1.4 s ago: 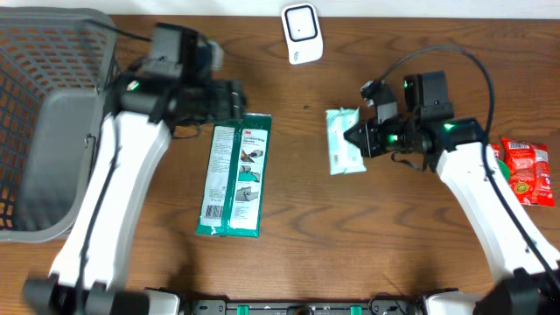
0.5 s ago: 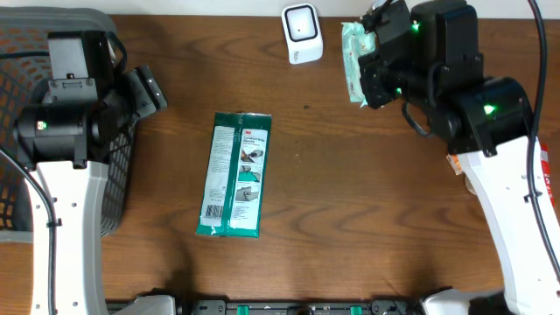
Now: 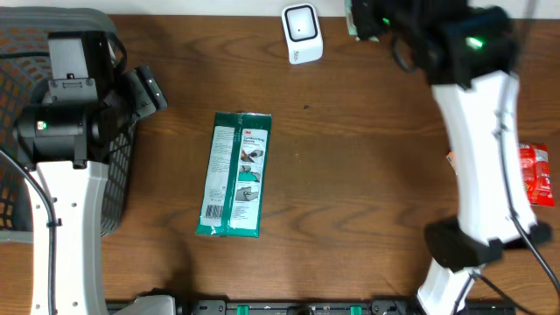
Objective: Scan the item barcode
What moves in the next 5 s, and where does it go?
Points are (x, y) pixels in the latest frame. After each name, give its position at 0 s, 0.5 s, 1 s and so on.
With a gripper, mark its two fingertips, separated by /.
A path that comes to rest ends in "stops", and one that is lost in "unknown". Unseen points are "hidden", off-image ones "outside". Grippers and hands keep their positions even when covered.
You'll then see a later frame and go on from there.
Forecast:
small mint wipes packet: (363, 7) (340, 8) (316, 9) (293, 10) (294, 14) (296, 15) (312, 24) (387, 67) (421, 115) (423, 134) (427, 142)
robot's right gripper: outside outside (295, 5)/(296, 4) (292, 6)/(293, 6) (289, 17)/(289, 16) (289, 18)/(289, 17) (307, 12)/(308, 11) (391, 49)/(392, 48) (420, 106)/(421, 106) (418, 131)/(433, 131) (409, 126)/(436, 128)

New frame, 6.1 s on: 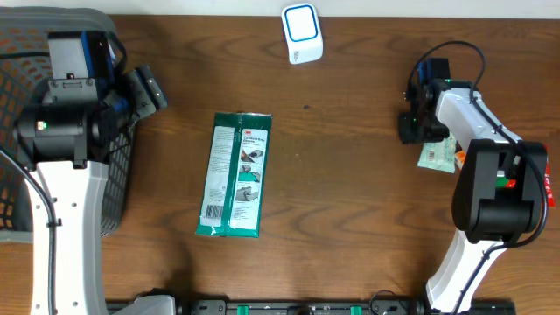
green 3M gloves package: (235, 174) (235, 174) (235, 174) (235, 174) (235, 174) (235, 174) (235, 174) (248, 177) (256, 178) (258, 179) (262, 176)
robot's left gripper: (109, 100)/(153, 84) (109, 100)/(153, 84) (109, 100)/(153, 84) (109, 100)/(153, 84) (158, 136)/(197, 124) (187, 134)/(188, 134) (198, 164)/(199, 163) (214, 174)/(217, 174) (229, 176)/(234, 176) stops
robot's right gripper: (406, 139)/(422, 138) (335, 122)/(358, 120) (242, 163)/(276, 154) (243, 176)/(277, 167) (245, 179)/(280, 171) (248, 177)/(280, 171) (266, 162)/(288, 163) (267, 176)/(288, 177) (260, 176)/(275, 176) (260, 183)/(272, 182) (259, 175)/(272, 176)

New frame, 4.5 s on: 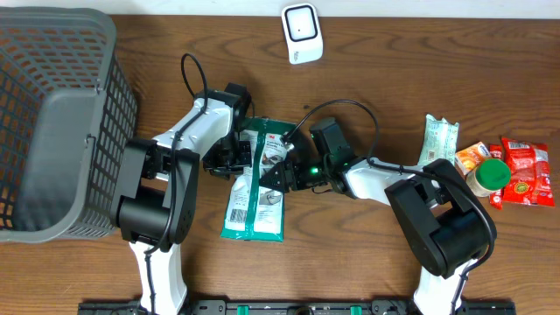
green 3M gloves package: (258, 179) (262, 176) (269, 175) (271, 175) (275, 173) (279, 168) (279, 163) (281, 156) (284, 138) (287, 121) (286, 125)
robot's left gripper: (231, 176)/(237, 176) (232, 176)/(237, 176) (233, 174)/(241, 174) (233, 174)/(241, 174) (238, 176)/(246, 176) (242, 175)/(250, 176) (246, 166)/(254, 167) (243, 167)/(254, 168) (234, 141)/(259, 141) (265, 131)/(279, 134) (274, 132)/(275, 132)
robot's right gripper: (260, 183)/(272, 182) (259, 175)/(272, 176) (279, 169)/(293, 177) (283, 178)/(300, 193) (274, 177)/(291, 186) (275, 171)/(290, 176) (269, 172)/(284, 172) (275, 170)/(278, 170) (286, 145)/(286, 145) (288, 137)/(288, 137) (288, 140)/(288, 139)

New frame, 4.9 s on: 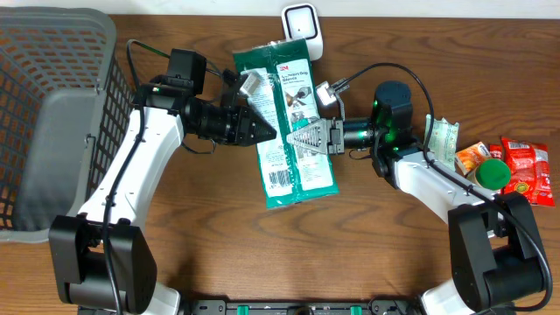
green 3M gloves package: (286, 123) (288, 134) (289, 142) (297, 147) (298, 147) (302, 154) (315, 157) (353, 108) (369, 86) hidden (310, 9)
robot's left gripper: (273, 132)/(275, 132) (275, 140)/(276, 140) (275, 149)/(275, 149) (284, 154)/(285, 154) (282, 150)/(286, 151) (263, 144)/(278, 147) (209, 142)/(233, 140) (164, 136)/(192, 129) (147, 131)/(182, 121) stops
robot's right gripper: (288, 140)/(288, 139) (300, 142)/(298, 138) (308, 145)/(304, 141) (295, 152)/(293, 150) (293, 149)/(293, 149) (293, 152)/(293, 152) (303, 155)/(303, 155) (336, 116)/(336, 116) (340, 63)/(340, 63) (307, 19)/(307, 19) outside

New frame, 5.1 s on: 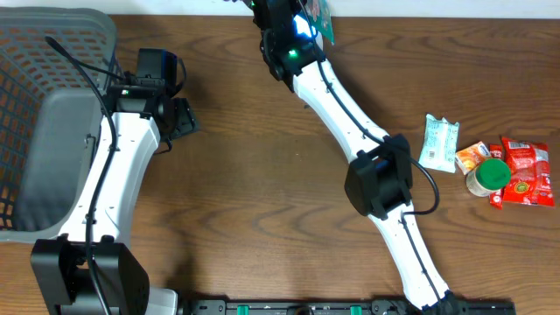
green 3M gloves package: (310, 9) (304, 21) hidden hidden hidden (400, 110) (402, 135) (397, 143) stops
robot's right gripper: outside (277, 7)/(277, 7) (272, 5)/(272, 5) (273, 7)/(273, 7) outside (389, 100)/(389, 100) (391, 140)/(407, 139) (397, 147)/(437, 144) (400, 137)/(444, 135) stops

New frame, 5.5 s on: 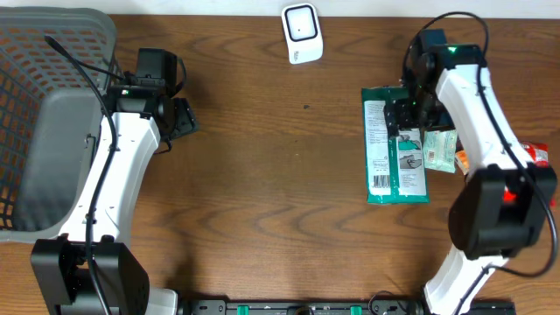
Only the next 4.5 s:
robot's right gripper: (393, 134)/(437, 130) (422, 102)/(477, 100) (491, 149)/outside (532, 255)/outside (498, 256)/outside (459, 170)/(524, 175) (425, 167)/(476, 169) (405, 179)/(454, 179) stops

